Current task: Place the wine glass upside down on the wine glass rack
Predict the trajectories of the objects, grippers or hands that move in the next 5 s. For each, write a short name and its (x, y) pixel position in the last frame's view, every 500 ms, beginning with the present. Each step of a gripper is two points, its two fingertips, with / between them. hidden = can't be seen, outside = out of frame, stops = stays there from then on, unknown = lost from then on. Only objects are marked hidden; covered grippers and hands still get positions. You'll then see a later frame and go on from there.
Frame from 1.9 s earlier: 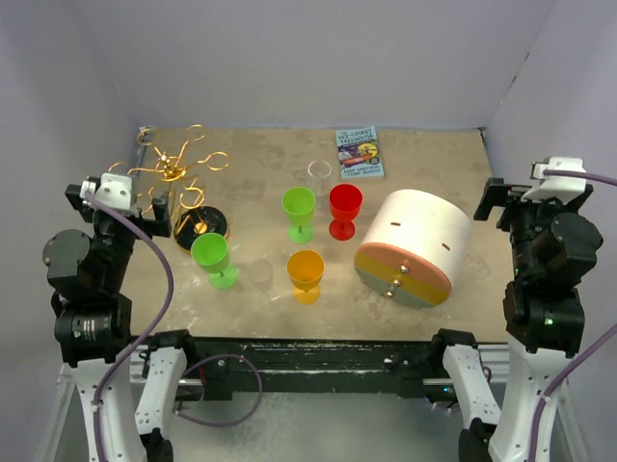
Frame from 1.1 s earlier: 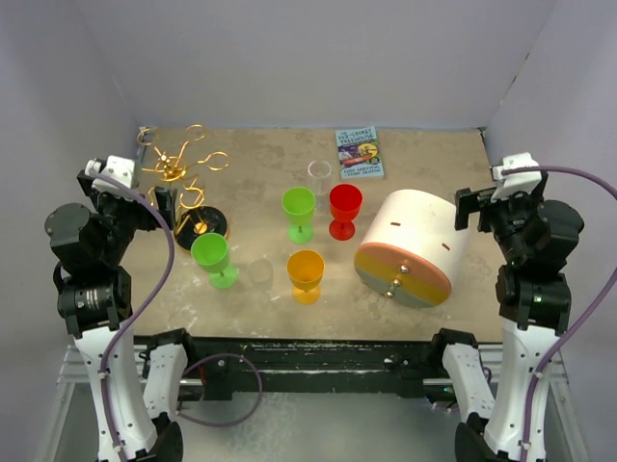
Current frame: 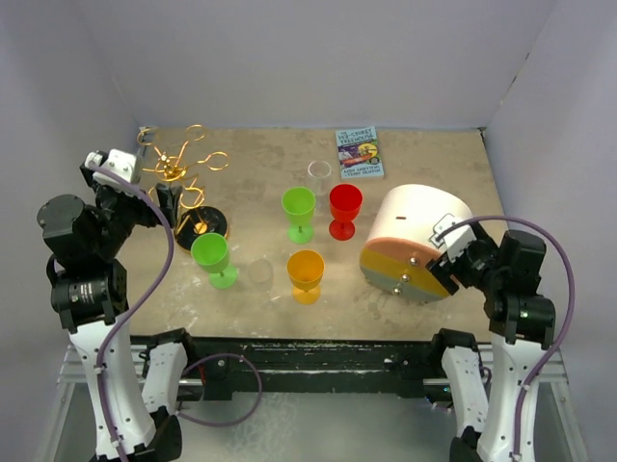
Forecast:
white round drawer box: (417, 243) (426, 230) (430, 224) (430, 224) (430, 224) (430, 224) (430, 224) (431, 224) (436, 223) stops
gold wine glass rack: (184, 193) (184, 193) (184, 193) (184, 193) (184, 193) (184, 193) (184, 193) (184, 192) (187, 188) (209, 180) (220, 178)
robot's left gripper: (136, 171)/(180, 185) (139, 175)/(182, 189) (140, 173)/(182, 187) (126, 159)/(171, 174) (139, 158)/(177, 170) (169, 154)/(196, 167) (159, 153)/(184, 163) (160, 154)/(173, 160) (166, 149)/(174, 153) (192, 137)/(198, 139) (214, 134)/(214, 134)
robot's right gripper: (437, 264)/(462, 239) (478, 240)/(508, 226) (462, 230)/(502, 205) (418, 207)/(447, 178) (405, 203)/(433, 178) (421, 189)/(454, 170) (418, 192)/(451, 173) (399, 209)/(424, 184) (407, 194)/(437, 176) (402, 202)/(431, 181) (379, 202)/(401, 174)

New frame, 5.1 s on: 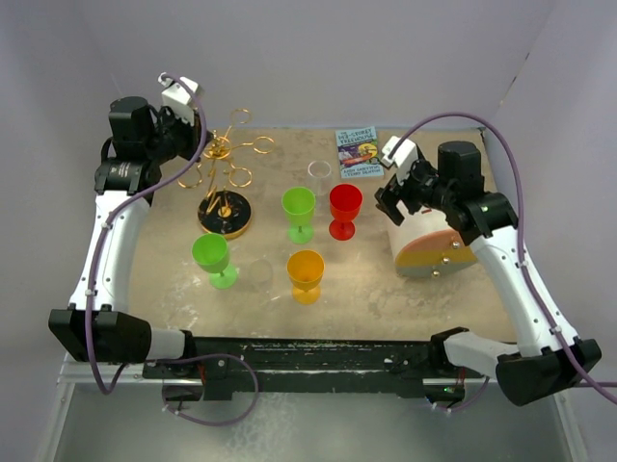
clear wine glass: (263, 278) (263, 278) (263, 278) (263, 278) (263, 278) (266, 280) (265, 254) (276, 182) (278, 131) (273, 128) (275, 133)
robot's left gripper: (214, 134)/(214, 134) (201, 135)/(209, 138) (171, 129)/(207, 143) (131, 132)/(174, 142) (125, 136)/(169, 144) (126, 136)/(170, 145) (138, 135)/(181, 148) (174, 138)/(209, 154) (206, 132)/(229, 146) (222, 128)/(234, 136) (234, 134)/(236, 136)
robot's right gripper: (377, 204)/(397, 176) (366, 210)/(384, 180) (324, 218)/(332, 186) (260, 260)/(262, 234) (260, 268)/(263, 249) (264, 266)/(265, 263) (261, 241)/(261, 241) (321, 162)/(322, 161) (301, 116)/(302, 115) stops

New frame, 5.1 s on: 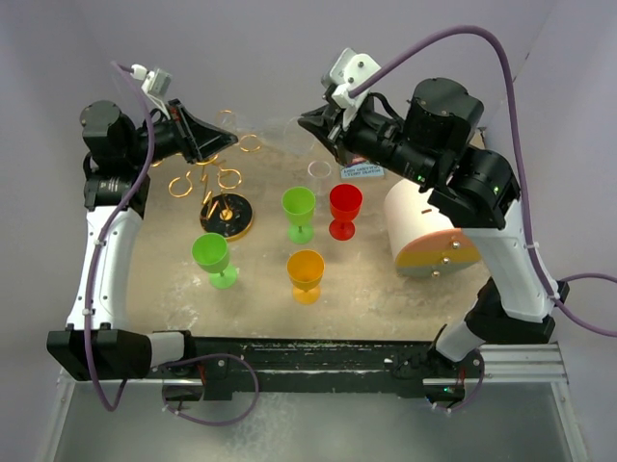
clear wine glass: (276, 134) (264, 115) (250, 94) (238, 83) (239, 114) (258, 149) (253, 155) (249, 161) (246, 163) (243, 155) (241, 149)
robot's left gripper: (235, 135)/(236, 136) (237, 137)/(237, 137) (193, 110)/(193, 110) (180, 69)/(180, 69) (220, 72)/(220, 72) (234, 103)/(234, 103) (228, 108)/(228, 108) (224, 119)/(224, 119) (215, 120)/(215, 120) (217, 115)/(217, 115) (223, 110)/(223, 110)
robot's right gripper: (300, 116)/(300, 116) (294, 132)/(308, 110) (352, 121)/(387, 83) (361, 138)/(393, 106) (358, 154)/(386, 123) (362, 160)/(388, 129) (366, 160)/(392, 128) (371, 166)/(402, 129) (375, 166)/(406, 129) stops

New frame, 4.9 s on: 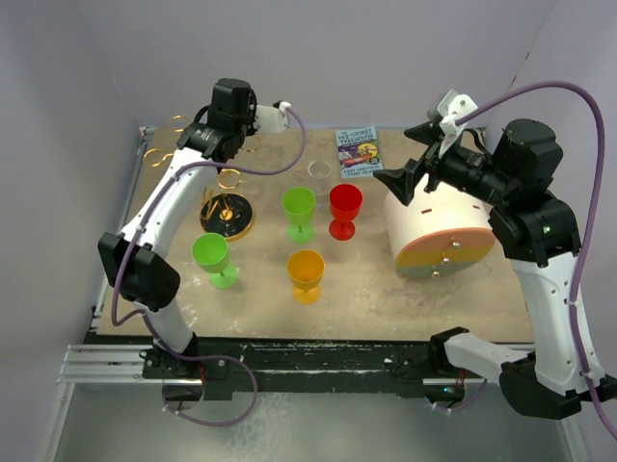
clear wine glass: (241, 149) (238, 149) (235, 148) (232, 145) (229, 142) stops
robot's left gripper: (222, 110)/(222, 110) (225, 115)/(226, 117) (226, 115)/(227, 119) (224, 104)/(228, 115) (225, 104)/(230, 118) (227, 105)/(233, 119) (227, 104)/(235, 119) (228, 104)/(236, 119) (230, 105)/(240, 120) (235, 107)/(248, 124) (225, 112)/(249, 140)

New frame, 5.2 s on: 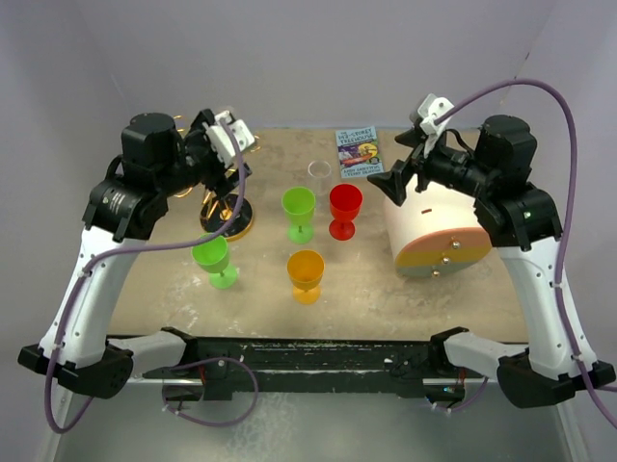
red wine glass: (344, 210) (344, 210) (344, 210) (344, 210) (344, 210) (343, 210) (348, 207) (358, 203) (372, 138) (341, 125) (322, 128)
robot's left gripper: (227, 136)/(249, 168) (216, 167)/(238, 203) (194, 162)/(223, 198) (192, 158)/(223, 194) (192, 158)/(222, 193) (194, 157)/(223, 192) (195, 157)/(224, 191) (177, 145)/(213, 174) (180, 134)/(217, 157) (221, 117)/(250, 137) (265, 123)/(285, 135)
robot's right gripper: (369, 175)/(395, 138) (349, 187)/(370, 159) (350, 193)/(362, 180) (351, 196)/(358, 188) (351, 193)/(356, 187) (351, 192)/(361, 182) (352, 196)/(358, 189) (366, 186)/(367, 186) (394, 119)/(394, 119) (366, 105)/(366, 105) (348, 108)/(349, 108)

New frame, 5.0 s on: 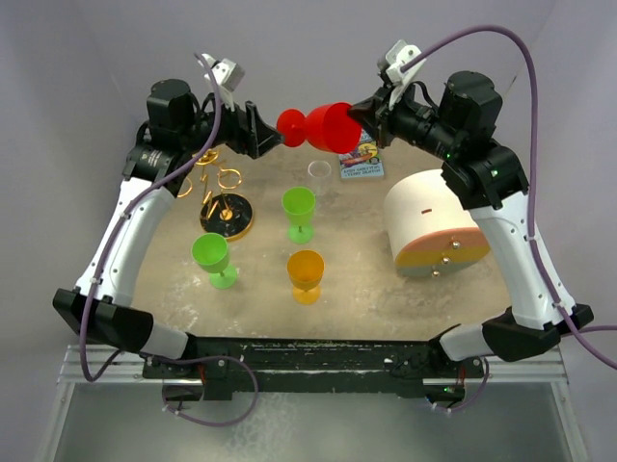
red wine glass: (322, 128) (321, 133) (323, 136) (318, 137) (284, 126) (213, 97) (151, 78) (135, 70) (160, 84) (183, 99) (198, 109)
robot's left gripper: (265, 123)/(284, 135) (283, 130)/(288, 134) (285, 134)/(288, 135) (287, 138)/(287, 138) (244, 120)/(244, 120) (156, 87)/(156, 87) (84, 78)/(84, 78) (95, 60)/(95, 60) (132, 62)/(132, 62) (171, 83)/(171, 83) (182, 86)/(182, 86)
robot's right gripper: (348, 108)/(349, 108) (346, 116)/(346, 116) (348, 115)/(348, 115) (346, 123)/(349, 119) (352, 139)/(378, 106) (355, 142)/(382, 113) (353, 145)/(381, 116) (363, 174)/(388, 148) (375, 177)/(401, 151) stops

